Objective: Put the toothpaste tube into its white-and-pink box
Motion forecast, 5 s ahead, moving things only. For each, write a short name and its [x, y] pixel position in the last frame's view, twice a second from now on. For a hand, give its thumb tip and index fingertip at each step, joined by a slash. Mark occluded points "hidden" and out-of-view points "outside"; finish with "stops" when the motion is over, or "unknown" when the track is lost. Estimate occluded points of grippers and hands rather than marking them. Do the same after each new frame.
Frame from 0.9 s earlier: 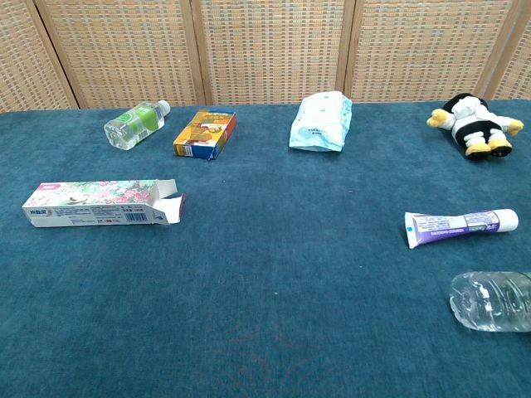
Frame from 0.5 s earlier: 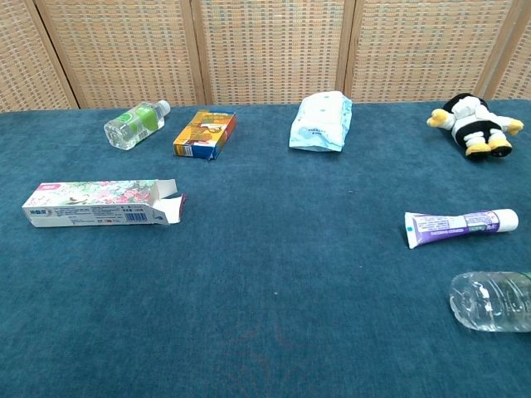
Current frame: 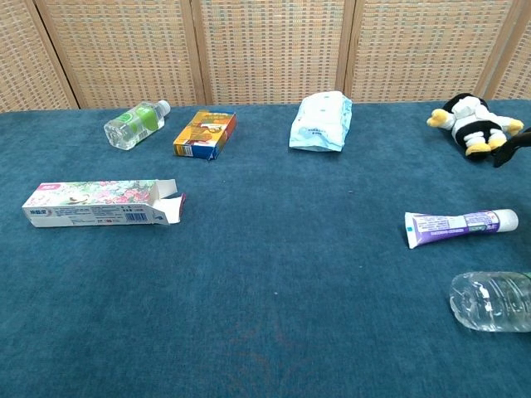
purple-and-white toothpaste tube: [459, 226] [459, 226] [456, 226] [449, 224] [454, 204] [477, 168] [502, 160] [514, 162] [514, 162] [514, 141] [509, 102]
white-and-pink toothpaste box: [101, 203] [101, 203] [101, 203] [101, 203] [101, 203] [101, 203] [101, 203] [101, 203] [101, 202] [136, 161] [216, 125]
left robot hand: outside outside outside outside outside [50, 176]/[98, 100] [73, 204]/[119, 136] [84, 221]/[129, 157] [96, 216]/[123, 174] [128, 174]/[149, 136] [204, 137]/[230, 101]
right robot hand: [529, 203]/[495, 166] [509, 230]/[480, 196] [489, 230]/[467, 207] [474, 227]/[459, 211] [480, 205]/[467, 191] [514, 166]/[502, 151] [529, 153]/[529, 136] outside outside outside outside

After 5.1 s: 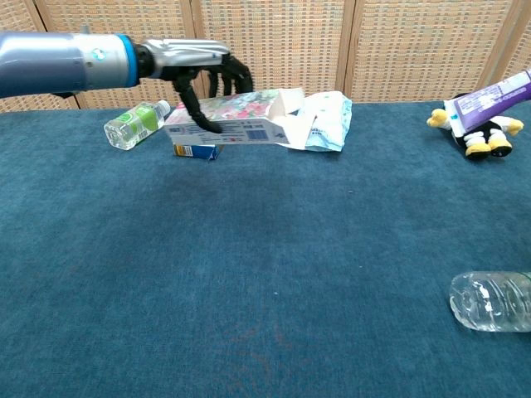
purple-and-white toothpaste tube: [508, 94] [487, 89] [484, 95] [476, 97] [470, 86] [465, 75] [465, 62] [464, 49] [469, 43] hidden hidden
white-and-pink toothpaste box: [234, 119] [300, 128] [335, 131] [346, 130] [359, 126] [369, 118] [388, 109] [412, 91] [429, 95] [431, 89] [396, 93]
left robot hand: [221, 130]/[249, 95] [285, 136]/[319, 100] [319, 139]/[355, 103] [331, 140]/[366, 102] [343, 137]/[376, 99] [355, 131]/[380, 92] [373, 127]/[389, 85] [399, 108]/[402, 67] [413, 111]/[412, 71] [419, 102]/[416, 63] [380, 107]/[386, 65]
right robot hand: outside [525, 73]/[514, 60] [524, 79]/[512, 65] [512, 80]/[500, 67] [502, 72]/[490, 58] [490, 61]/[481, 47] [488, 50]/[479, 35] [490, 31]/[482, 14] [496, 23]/[483, 8] outside outside

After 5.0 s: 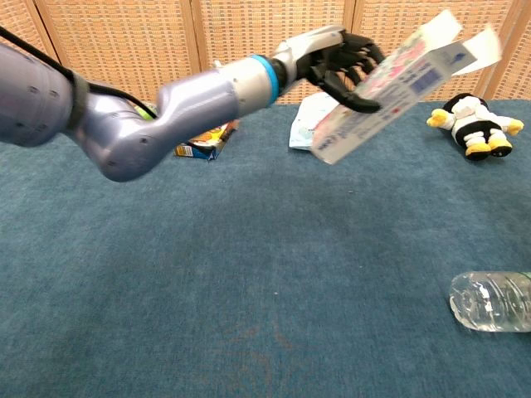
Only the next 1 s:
white-and-pink toothpaste box: [396, 93] [261, 129] [227, 176]
left robot hand: [380, 107]/[386, 65] [251, 141]/[271, 104] [215, 187]/[236, 151]

